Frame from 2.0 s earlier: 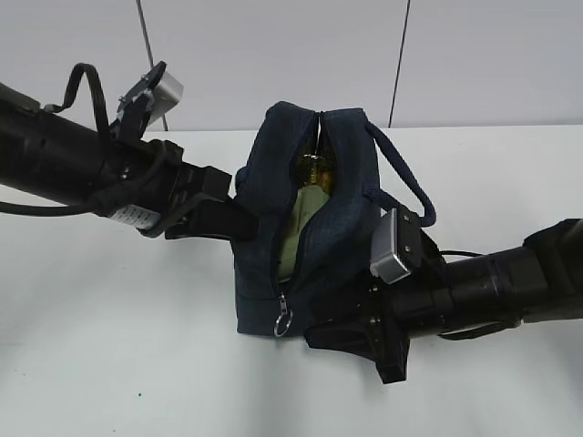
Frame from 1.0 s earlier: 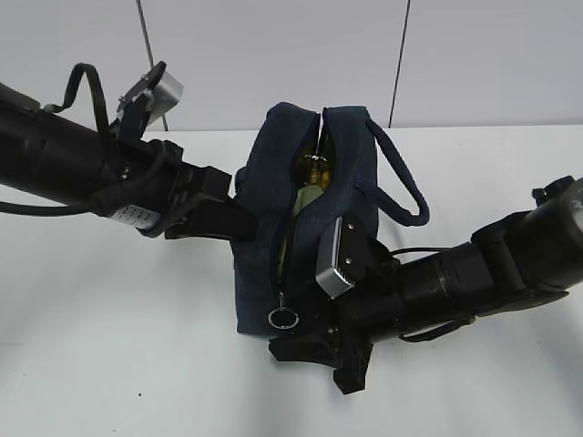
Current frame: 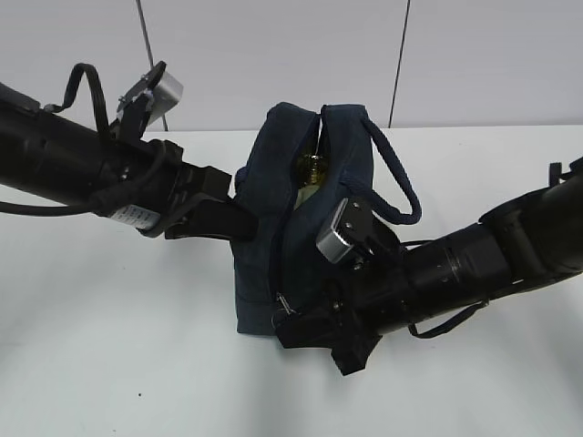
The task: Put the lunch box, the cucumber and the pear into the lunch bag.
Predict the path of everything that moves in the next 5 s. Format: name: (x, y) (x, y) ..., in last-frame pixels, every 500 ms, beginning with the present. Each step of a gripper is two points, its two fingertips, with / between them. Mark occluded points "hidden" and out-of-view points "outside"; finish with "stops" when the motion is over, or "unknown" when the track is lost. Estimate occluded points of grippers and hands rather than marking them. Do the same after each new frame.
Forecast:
dark blue lunch bag: (305, 223) (303, 223) (300, 222) (296, 221) (292, 218) (292, 218) (290, 221) (290, 223) (291, 226) stops
robot's left gripper: (255, 230)/(255, 230) (251, 237)/(267, 233) (245, 246)/(266, 242) (238, 262)/(259, 263) (244, 250)/(245, 250) (245, 250)/(246, 250) (240, 260)/(240, 260) (238, 264)/(238, 264) (238, 273)/(238, 273) (237, 276)/(239, 276) (233, 192)/(261, 191)
robot's right gripper: (282, 336)/(282, 335) (285, 310)/(285, 309) (285, 276)/(285, 276) (270, 219)/(270, 218) (267, 196)/(267, 196) (274, 159)/(274, 159) (281, 128)/(282, 128) (303, 86)/(303, 86) (300, 82)/(300, 82) (310, 99)/(310, 99) (308, 99)/(308, 99)

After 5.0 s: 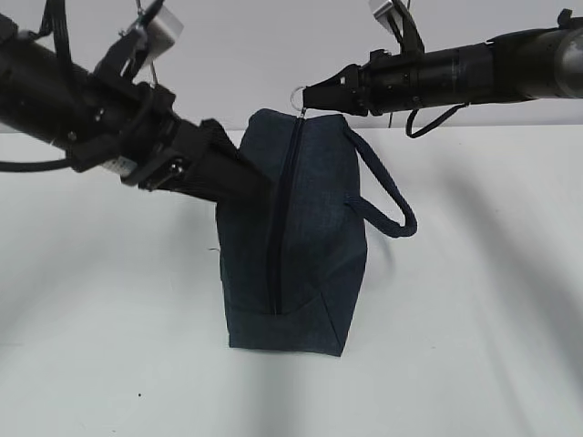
dark blue lunch bag: (293, 229) (292, 231) (289, 231) (281, 226) (278, 219) (275, 212) (275, 206) (275, 201) stops
robot's left gripper: (233, 192)/(261, 191) (249, 104)/(280, 99) (275, 140)/(290, 137) (284, 136)/(285, 136) (297, 121)/(298, 121) (297, 107)/(298, 107) (285, 74)/(306, 64) (213, 77)/(240, 84) (83, 91)/(123, 99) outside/(31, 37) outside
robot's right gripper: (308, 99)/(308, 99) (307, 99)/(307, 100) (306, 100)/(306, 100) (322, 102)/(322, 102) (333, 117)/(333, 117) (340, 127)/(340, 127) (361, 104)/(381, 100) (435, 80)/(465, 72) (507, 64)/(542, 57) outside outside

